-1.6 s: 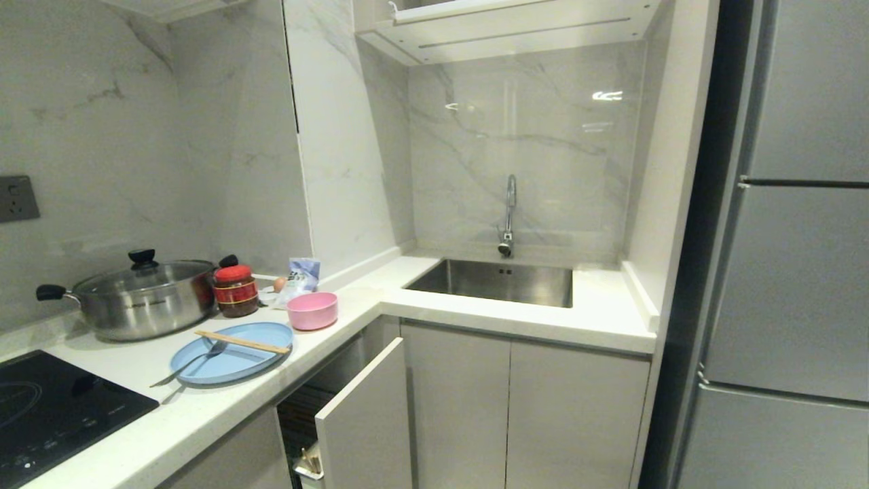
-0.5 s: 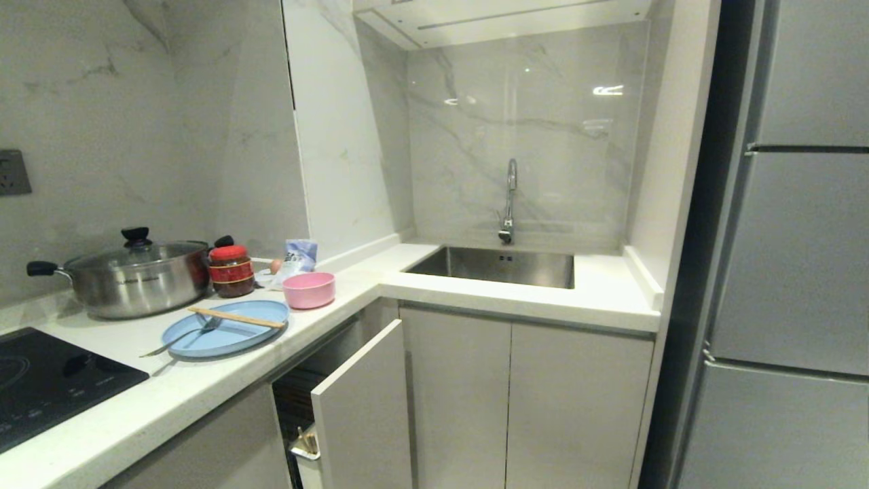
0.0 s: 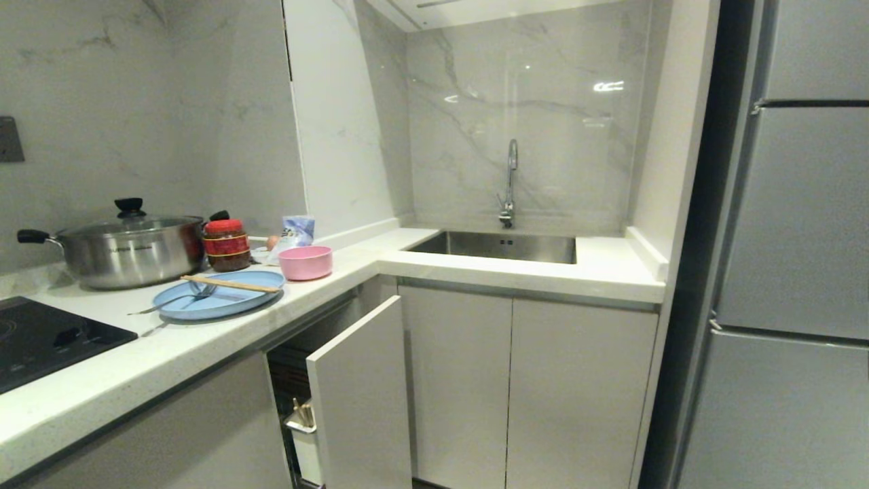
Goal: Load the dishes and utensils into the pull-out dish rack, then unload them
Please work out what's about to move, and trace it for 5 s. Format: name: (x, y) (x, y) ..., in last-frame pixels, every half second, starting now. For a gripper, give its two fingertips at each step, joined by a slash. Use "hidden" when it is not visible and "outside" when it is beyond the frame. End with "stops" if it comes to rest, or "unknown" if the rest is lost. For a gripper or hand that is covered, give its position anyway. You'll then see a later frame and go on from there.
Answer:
robot's left gripper: outside outside outside outside outside (171, 192)/(172, 192) (265, 236)/(266, 236) (293, 261)/(294, 261) (296, 280)/(297, 279) (299, 296)/(300, 296) (304, 308)/(305, 308)

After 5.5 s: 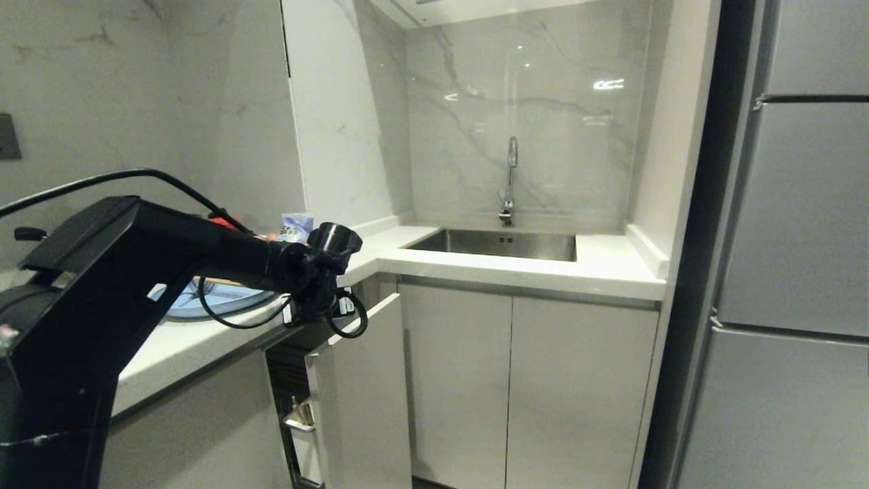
pull-out dish rack drawer: (342, 405) (342, 405) (342, 405) (353, 408) (369, 413) (378, 415) (387, 419) (398, 423) (403, 425) (407, 427) (410, 428)
robot's left gripper: (318, 318)/(319, 318) (330, 329)/(331, 329) (331, 336)/(332, 335) (341, 344)/(342, 344) (362, 352)/(363, 352) (386, 357)/(387, 357) (409, 374)/(410, 374) (429, 385)/(430, 385) (441, 392)/(442, 392) (450, 399)/(451, 399) (435, 385)/(436, 384)

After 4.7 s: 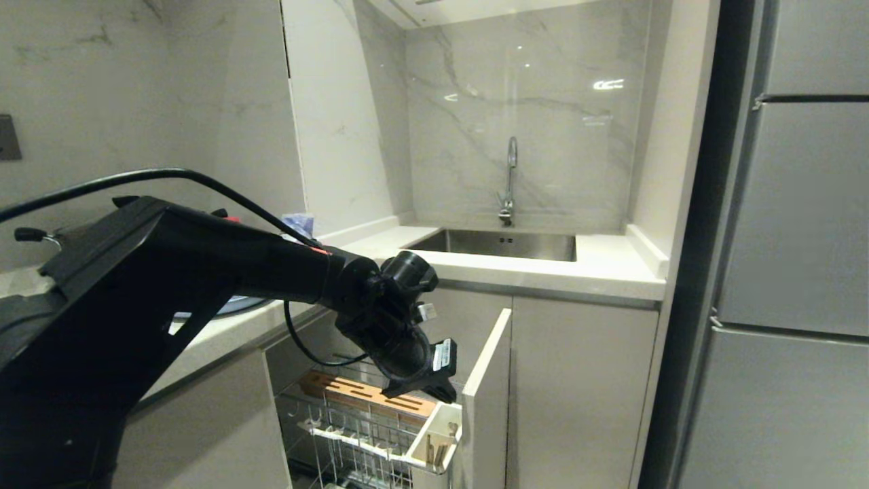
pull-out dish rack drawer: (410, 428) (410, 428) (410, 428) (410, 428) (410, 428) (410, 428) (410, 428) (410, 427) (407, 421) (400, 410) (393, 400)
wooden chopsticks: hidden (231, 283) (231, 283) (231, 283) (231, 283) (231, 283) (231, 283) (230, 282) (214, 272) (184, 259) (149, 246)
robot's left gripper: (449, 399)/(450, 399) (414, 354)/(415, 354) (334, 241)/(334, 240) outside outside outside outside stops

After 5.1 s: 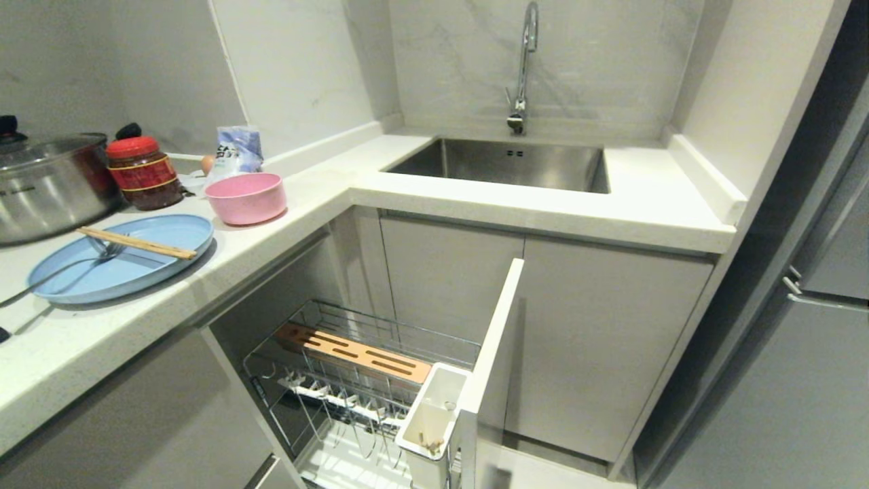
wooden chopsticks: (139, 243) (88, 233) (78, 231) (76, 231) (75, 231) (75, 231) (75, 231) (75, 231) (75, 231) (75, 231) hidden
robot's left gripper: outside outside outside outside outside outside outside outside/(85, 195) (46, 253)/(143, 213) (70, 255)/(145, 225) (109, 242)/(116, 239)

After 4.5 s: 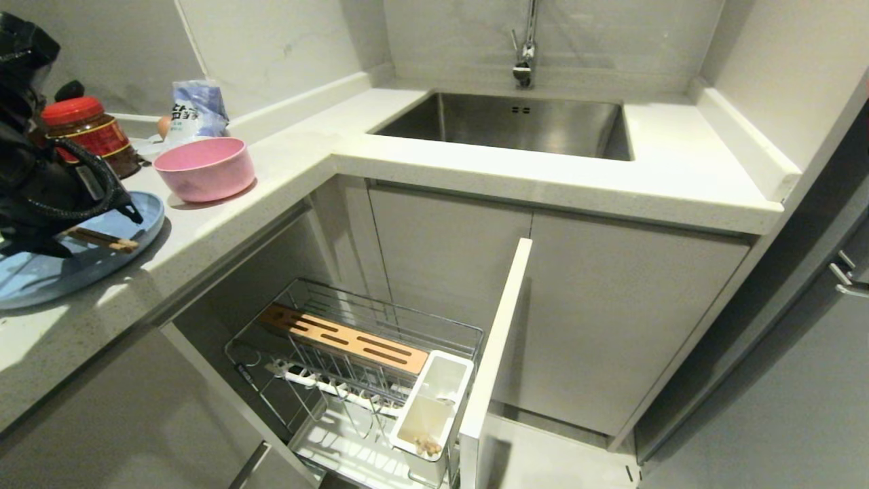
wooden chopsticks: (75, 231) hidden hidden hidden hidden (183, 370) (273, 420) (320, 454) (339, 453) (358, 453) (376, 451)
robot's left gripper: (72, 254)/(143, 226) (108, 242)/(116, 239) (86, 226)/(94, 222) (15, 117)/(23, 110) (161, 193)/(168, 186) (245, 362)/(254, 359) (307, 424)/(316, 423) (308, 482)/(316, 484) outside (354, 471)/(361, 474) (375, 466)/(382, 468)

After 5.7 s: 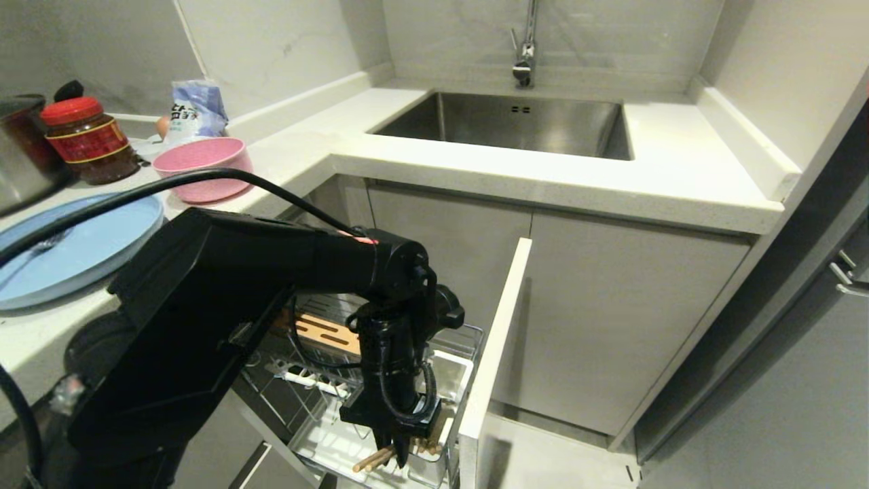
robot's left gripper: (391, 464)/(397, 465) (395, 462)/(400, 463) (380, 457)/(411, 464) (359, 449)/(418, 463) (339, 423)/(383, 433) (286, 371)/(287, 371) (136, 240)/(137, 240) outside outside outside outside/(47, 245)

